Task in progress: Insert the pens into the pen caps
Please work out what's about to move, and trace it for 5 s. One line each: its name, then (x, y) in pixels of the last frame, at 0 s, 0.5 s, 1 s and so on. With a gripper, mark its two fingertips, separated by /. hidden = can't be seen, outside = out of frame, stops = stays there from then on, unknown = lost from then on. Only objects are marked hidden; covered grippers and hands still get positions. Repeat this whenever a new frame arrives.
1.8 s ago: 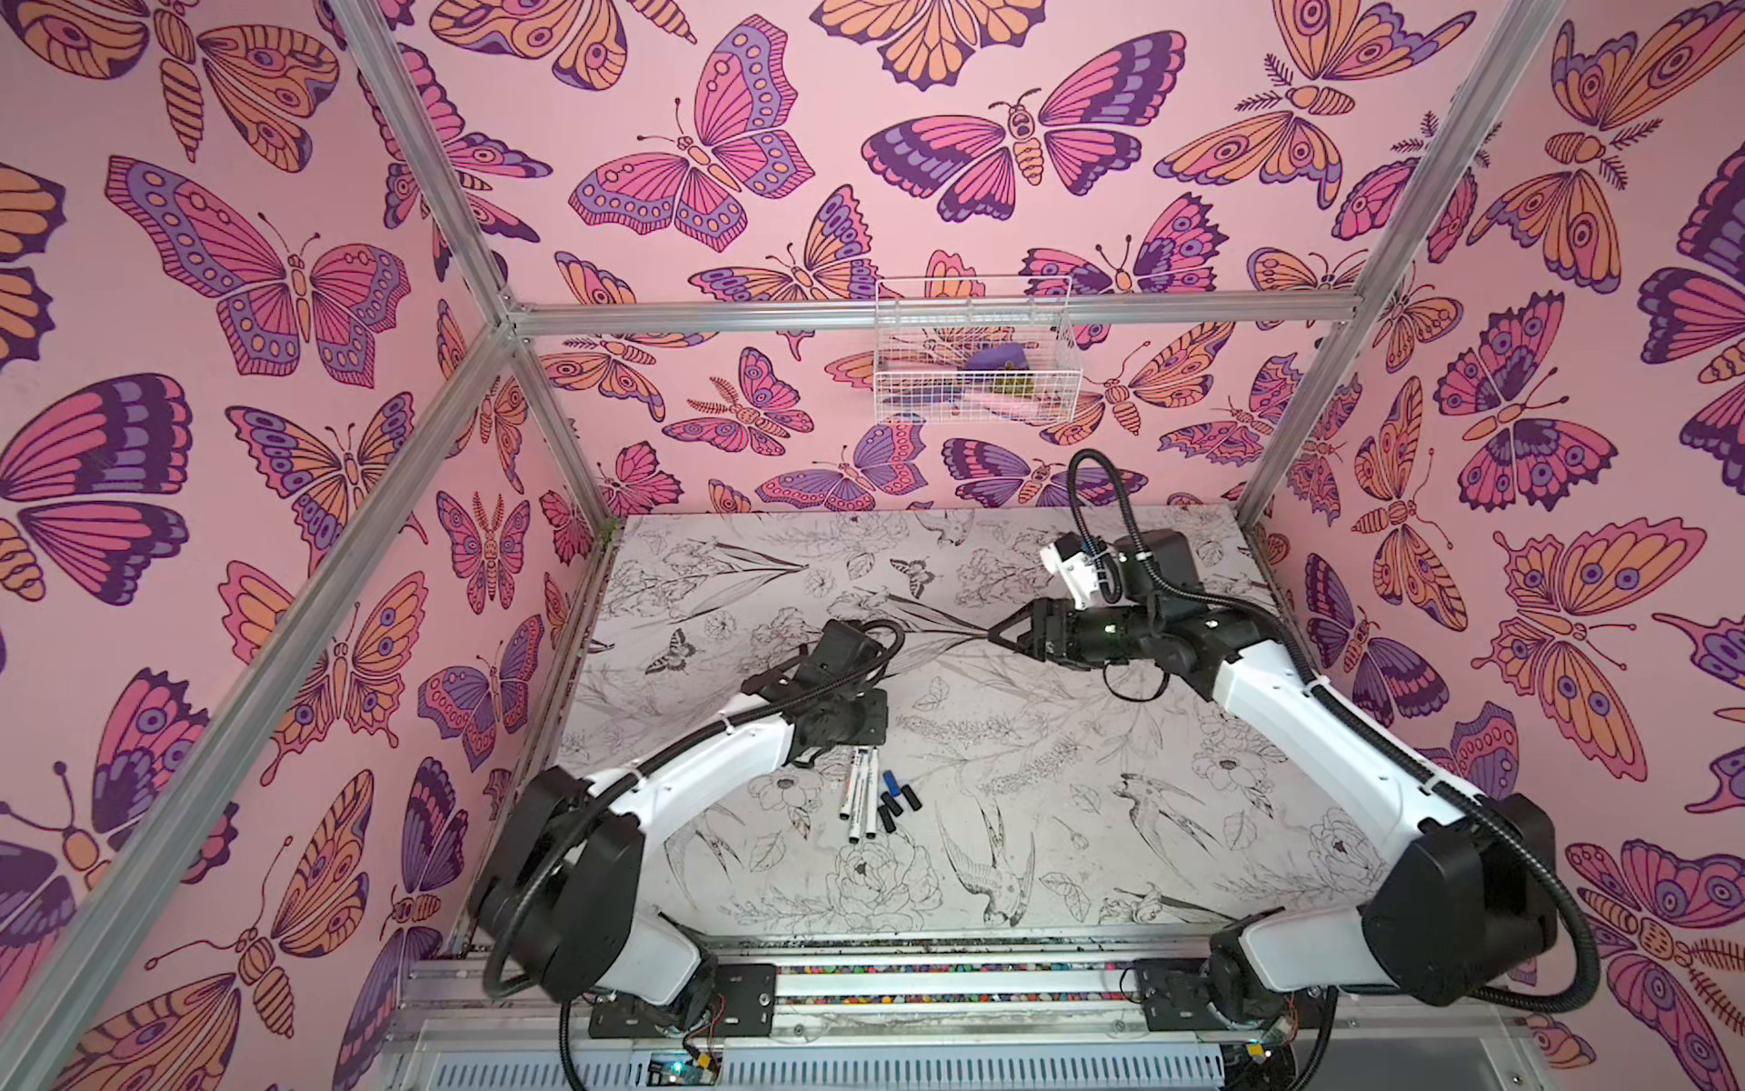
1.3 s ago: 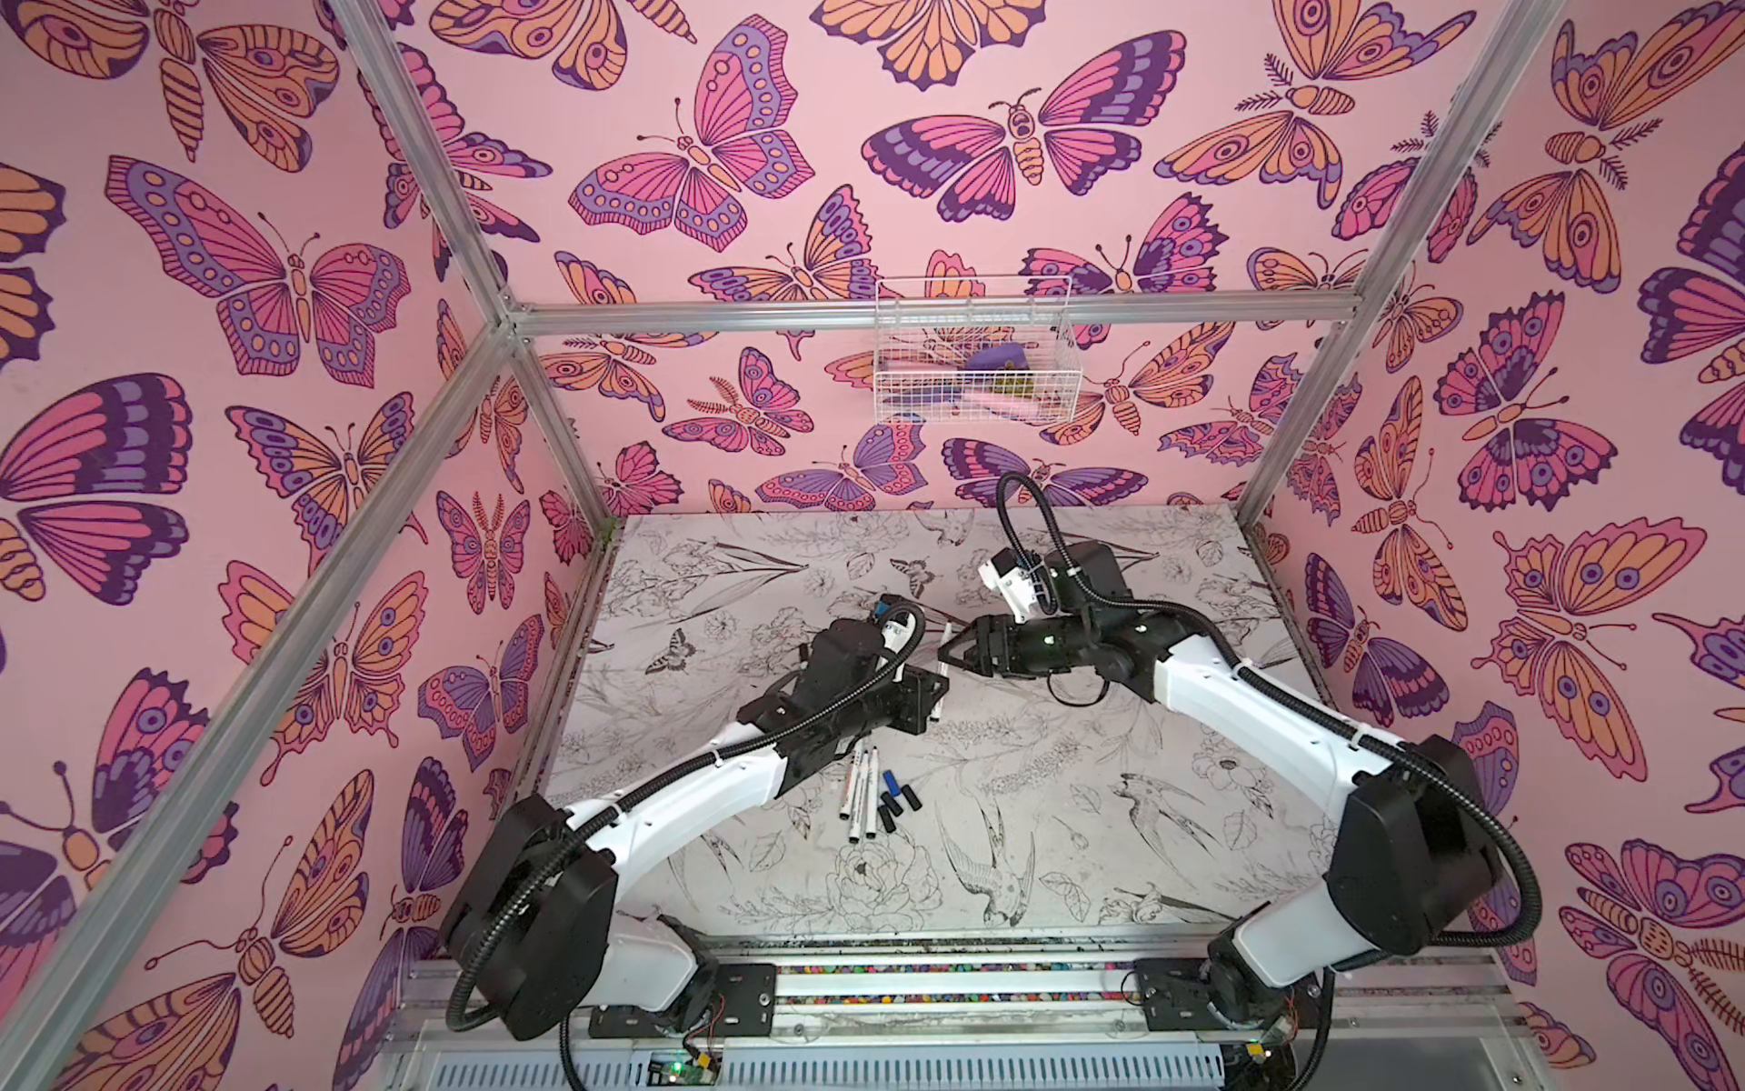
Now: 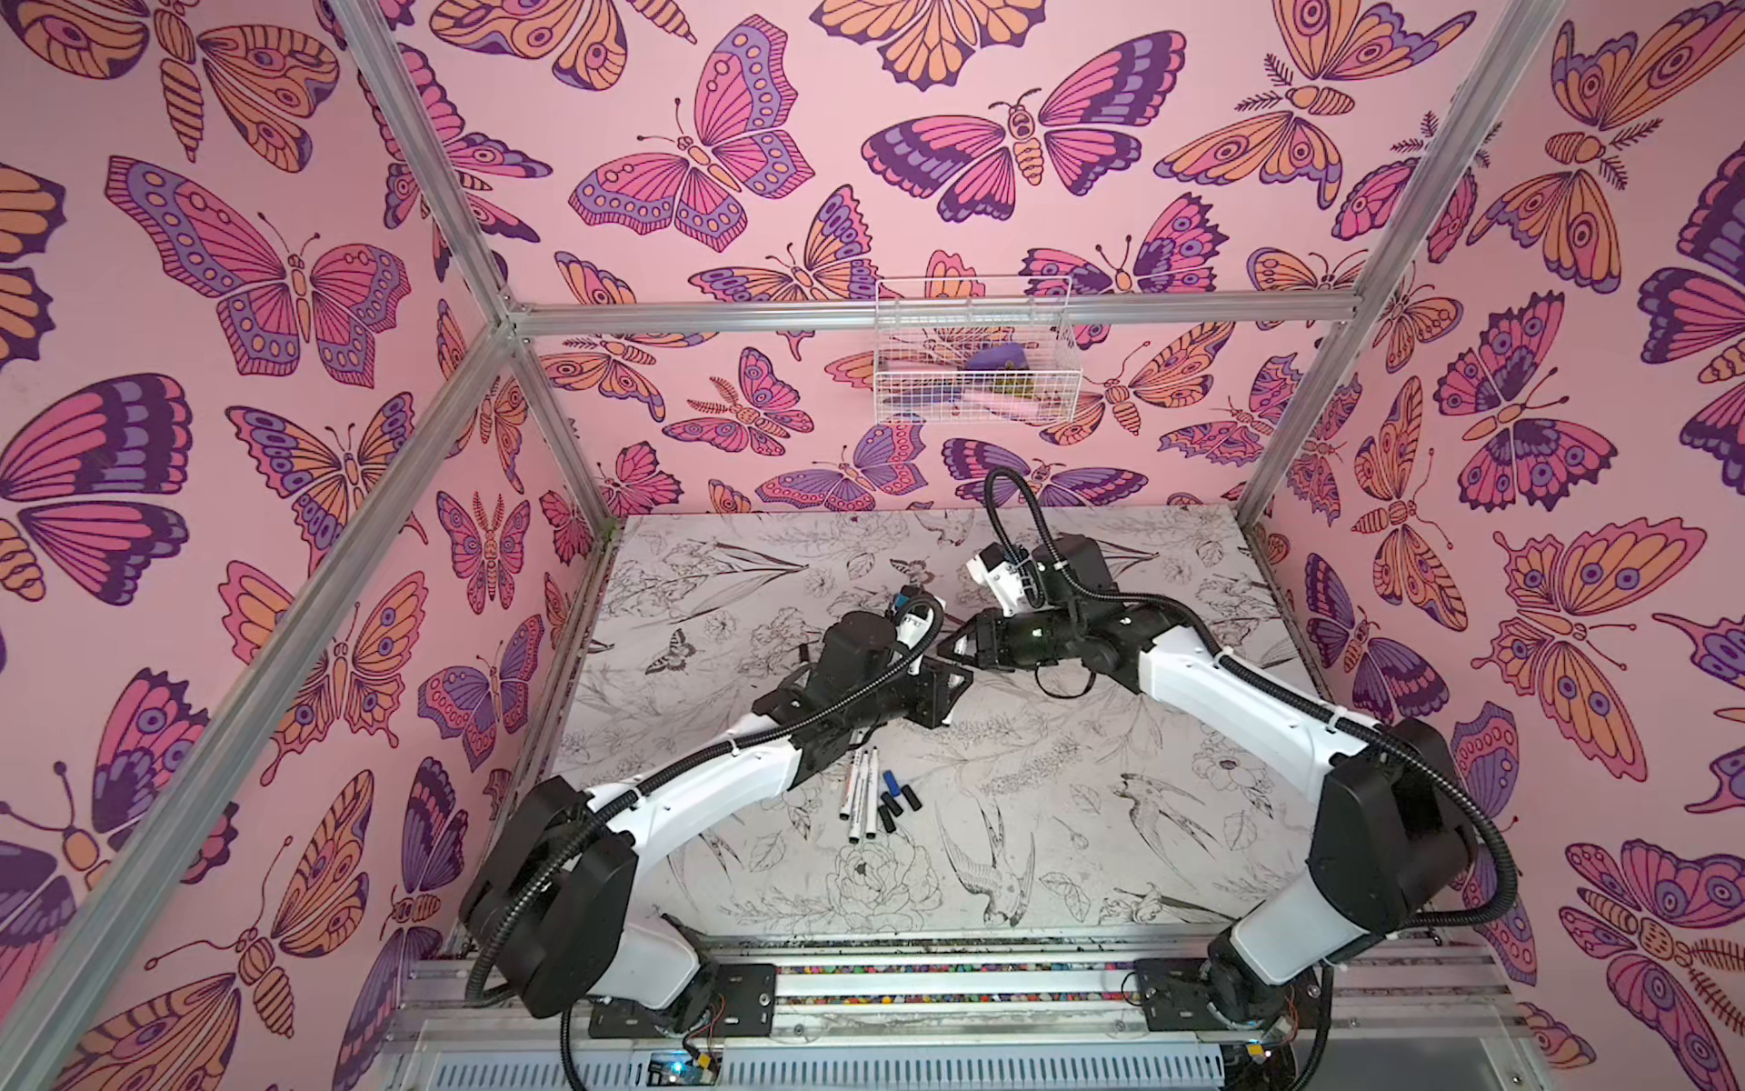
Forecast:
blue pen cap: (892, 783) (892, 783) (892, 783) (893, 786) (893, 789) (900, 758) (920, 674) (944, 628) stops
left gripper: (952, 693)/(963, 682) (888, 700)/(900, 690) (824, 706)/(837, 698) (796, 712)/(810, 704) (792, 716)/(806, 708) (801, 715)/(815, 707) (827, 710)/(840, 702) (903, 696)/(916, 686) (946, 690)/(960, 679) stops
right gripper: (935, 644)/(943, 657) (915, 705)/(929, 719) (894, 766)/(914, 780) (886, 784)/(905, 795) (885, 778)/(900, 787) (892, 746)/(904, 756) (912, 661)/(921, 674) (936, 611)/(942, 626) (946, 592)/(952, 608) stops

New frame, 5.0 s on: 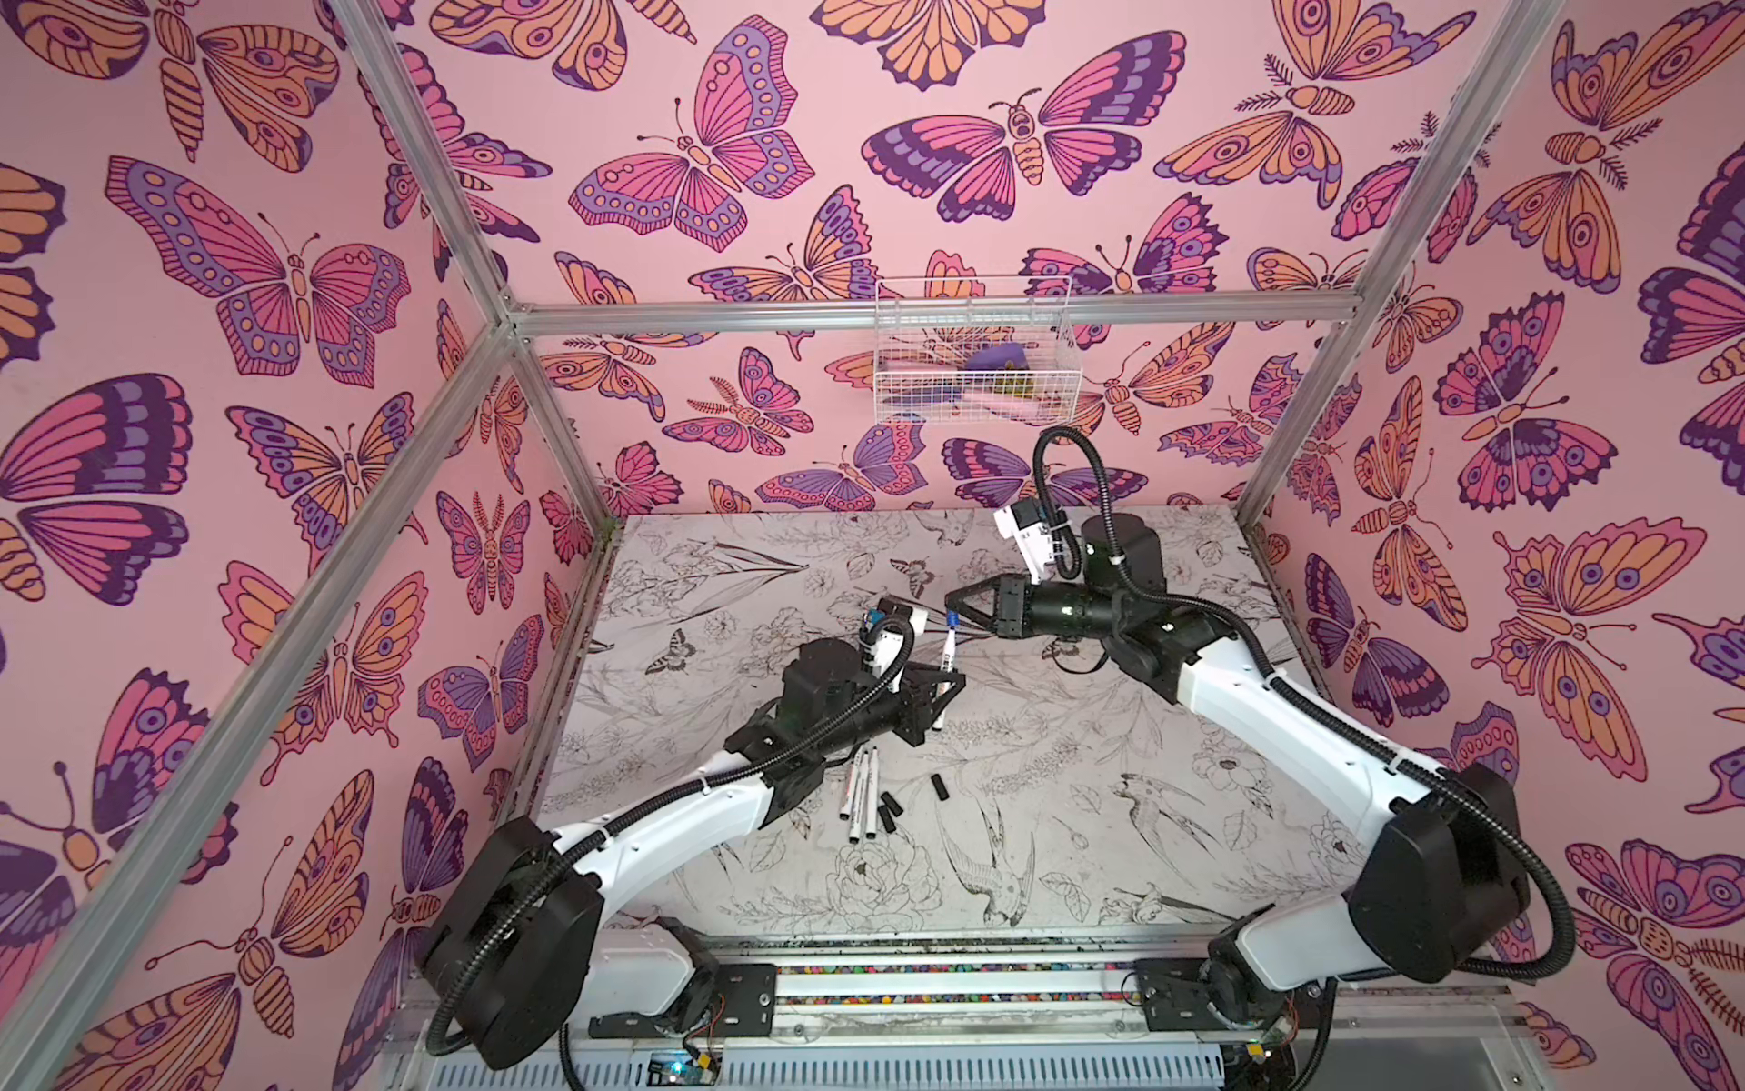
white marker pen: (943, 676) (949, 676) (955, 676) (960, 676) (962, 676) (964, 676) (965, 669) (963, 638) (965, 627) (976, 601) (979, 584)
blue pen cap: (952, 619) (958, 622) (965, 625) (971, 627) (975, 625) (978, 623) (977, 618) (982, 598) (986, 593) (1002, 571) (1002, 552)
left gripper: (949, 690)/(963, 679) (955, 685)/(968, 674) (960, 680)/(974, 669) (965, 676)/(979, 665) (966, 675)/(980, 664) (968, 674)/(981, 663) (968, 668)/(982, 657) (961, 649)/(974, 638) (957, 641)/(971, 630) (970, 617)/(984, 606) (973, 600)/(987, 589)
right gripper: (943, 600)/(949, 614) (951, 602)/(958, 617) (959, 604)/(966, 620) (965, 605)/(973, 622) (963, 604)/(973, 622) (960, 603)/(973, 622) (963, 596)/(973, 615) (972, 576)/(981, 595) (976, 572)/(984, 591) (989, 547)/(1000, 566) (988, 529)/(999, 548)

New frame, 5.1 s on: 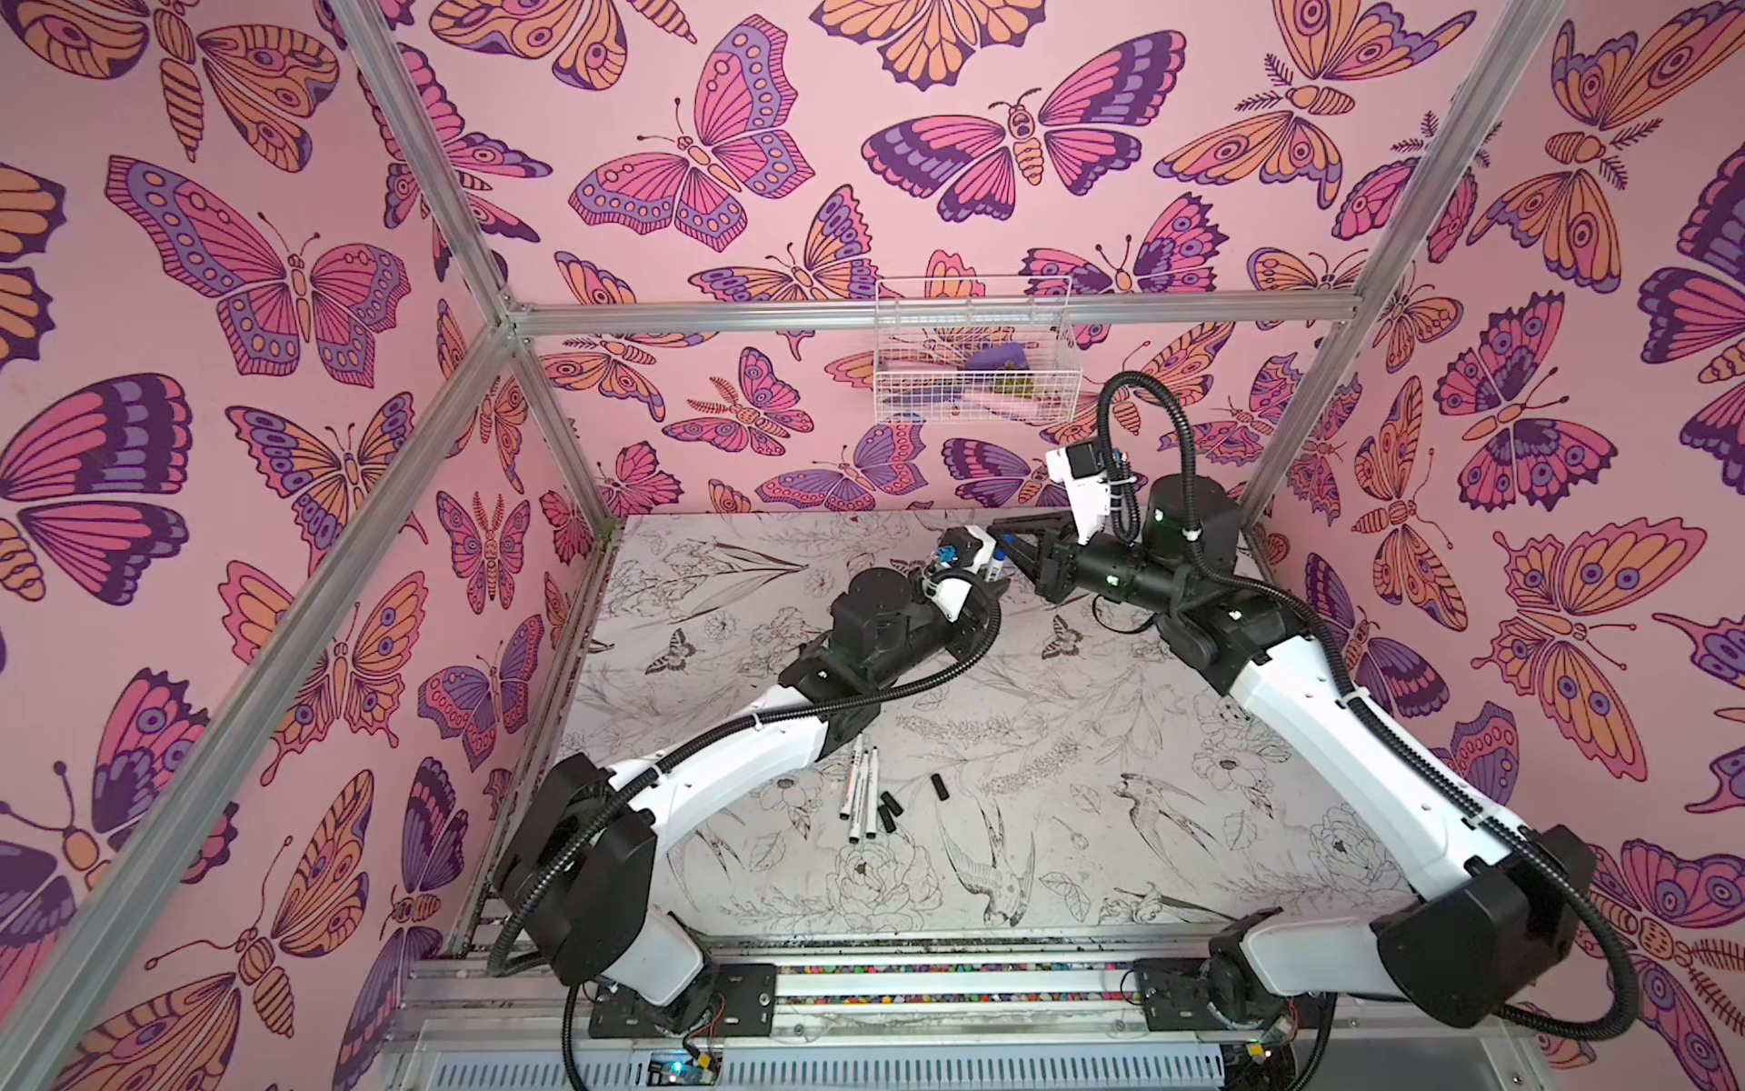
white marker pen: (979, 581) (971, 613) (978, 625) (985, 631) (981, 661) (922, 675) hidden hidden hidden hidden (793, 712)
blue pen cap: (1001, 548) (994, 588) (1000, 603) (1004, 607) (998, 626) (930, 629) (796, 643) hidden hidden hidden (788, 674)
left gripper: (973, 597)/(987, 586) (965, 632)/(979, 621) (974, 644)/(988, 633) (981, 647)/(995, 637) (980, 670)/(995, 661) (920, 680)/(936, 674) (798, 694)/(814, 690) (776, 708)/(793, 706) (785, 715)/(807, 712) (810, 728)/(837, 726) (834, 783)/(862, 780)
right gripper: (987, 526)/(998, 545) (985, 574)/(992, 591) (997, 590)/(1002, 606) (1003, 589)/(1010, 606) (996, 603)/(1006, 622) (1010, 605)/(1022, 625) (1021, 607)/(1036, 627) stops

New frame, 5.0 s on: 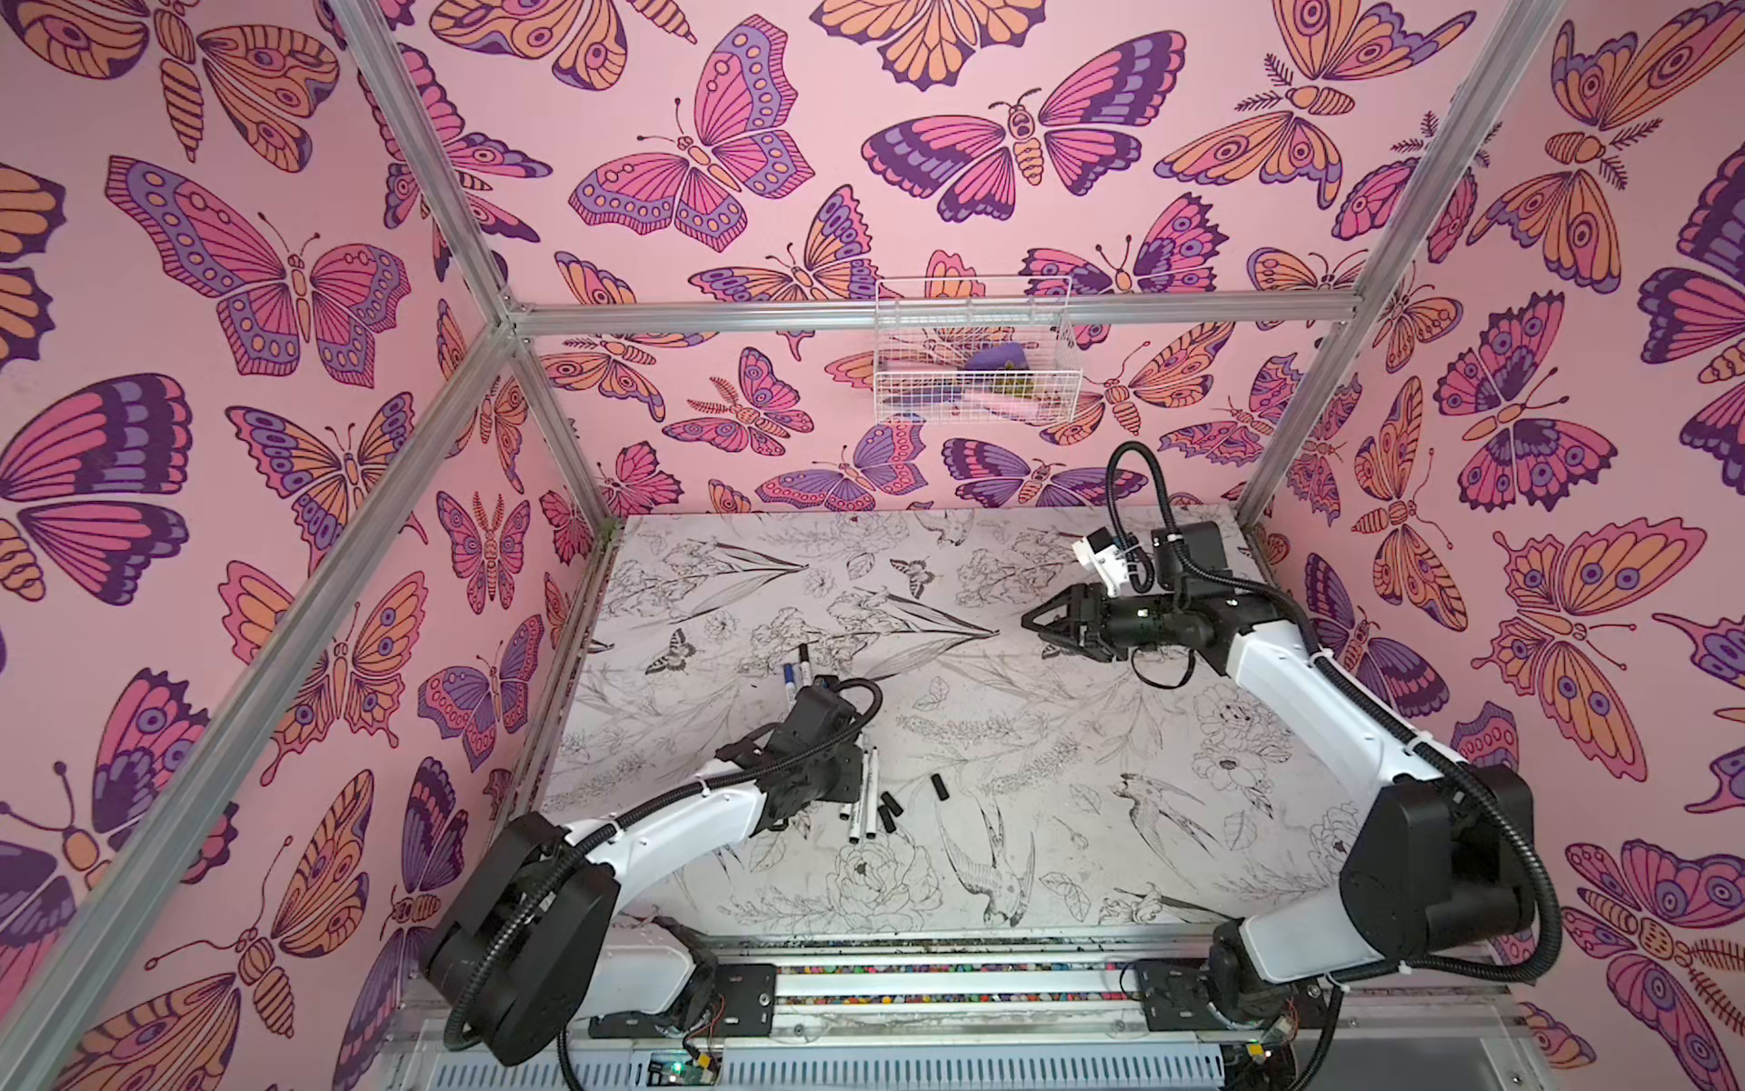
white marker pen: (851, 777) (851, 777) (851, 777) (933, 674) (955, 683) (960, 682) (962, 678) (963, 676) hidden hidden hidden
left gripper: (834, 783)/(862, 780) (840, 791)/(859, 791) (842, 786)/(856, 786) (927, 693)/(941, 685) (950, 697)/(961, 689) (956, 694)/(967, 686) (966, 688)/(979, 680) (951, 689)/(964, 681) (886, 697)/(900, 688) (840, 702)/(853, 694) (829, 705)/(842, 697)
right gripper: (1020, 619)/(1039, 638) (1020, 619)/(1039, 638) (1020, 619)/(1039, 638) (965, 644)/(976, 657) (954, 641)/(965, 655) (952, 643)/(963, 657) (949, 646)/(963, 660) (945, 667)/(959, 680) (930, 743)/(948, 754) (924, 791)/(945, 801) (926, 787)/(944, 798)

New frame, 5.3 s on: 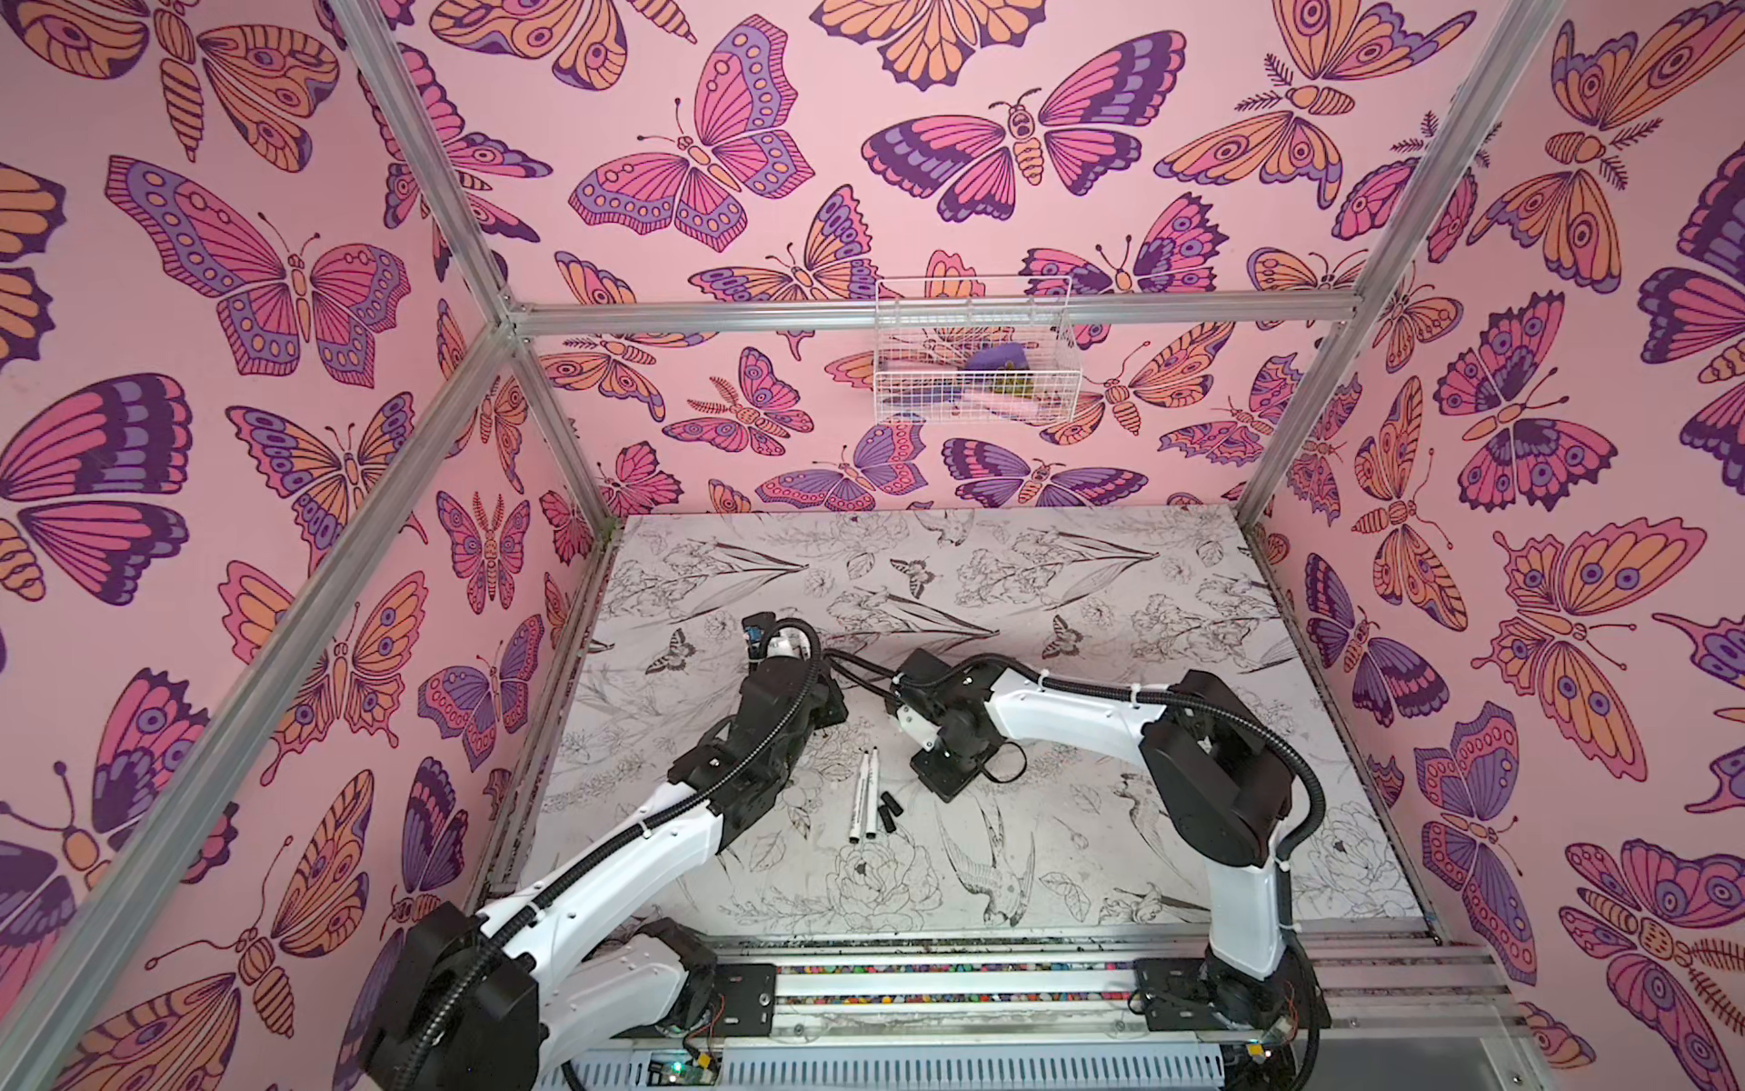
white marker pen: hidden hidden (958, 679) (965, 681) (965, 684) (965, 685) (968, 682) (977, 653) (980, 634) stops
left gripper: (829, 706)/(842, 698) (900, 697)/(914, 689) (961, 691)/(974, 682) (969, 695)/(982, 684) (970, 698)/(984, 687) (971, 698)/(984, 687) (973, 693)/(987, 683) (984, 660)/(998, 651) (988, 636)/(1002, 626) (980, 631)/(994, 622) (974, 633)/(988, 624)
right gripper: (930, 786)/(946, 796) (956, 684)/(966, 696) (975, 602)/(981, 616) (972, 606)/(978, 619) (971, 615)/(976, 628) (971, 620)/(976, 633) (972, 621)/(977, 636) (982, 590)/(987, 607) (989, 571)/(994, 588) (982, 588)/(990, 606) (973, 601)/(984, 620)

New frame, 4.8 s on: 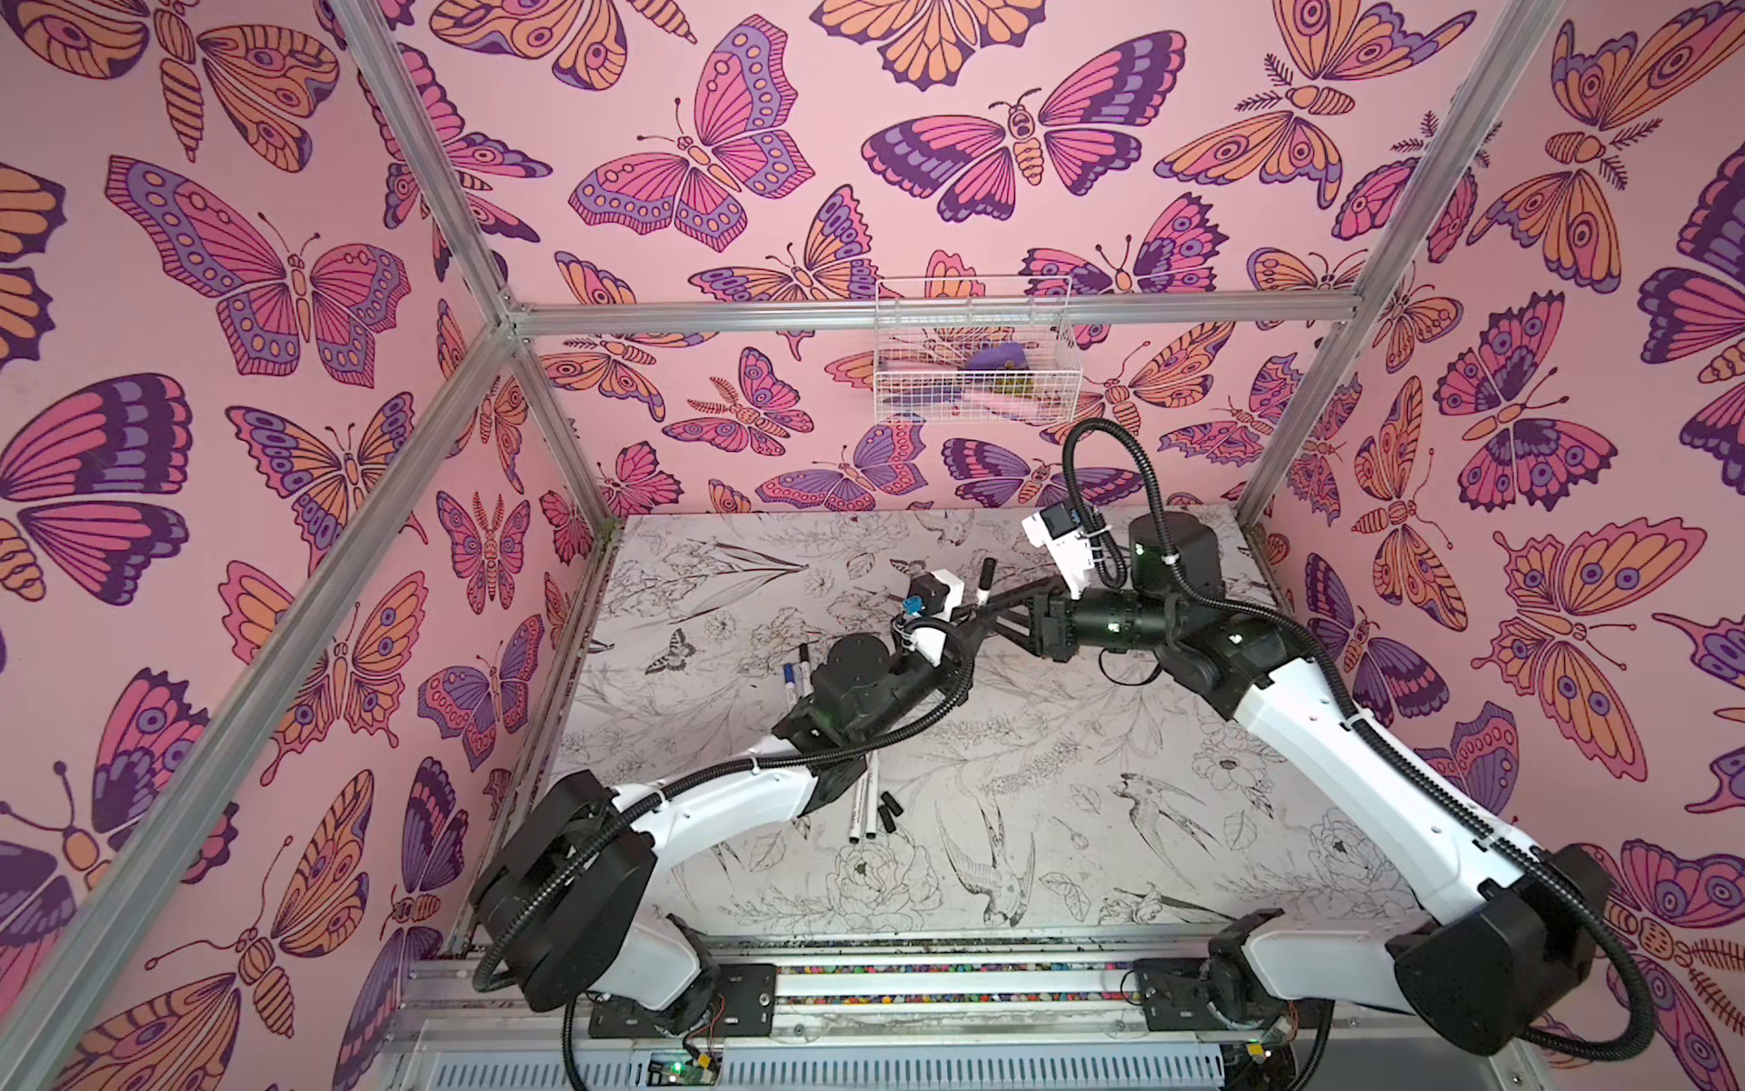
right gripper: (973, 606)/(984, 625) (972, 594)/(984, 613) (971, 583)/(984, 602) (975, 582)/(988, 600) (980, 583)/(992, 600) (982, 576)/(992, 593) (982, 566)/(992, 584) (982, 556)/(992, 576) (978, 553)/(989, 572) (976, 560)/(986, 578) (976, 581)/(984, 597)

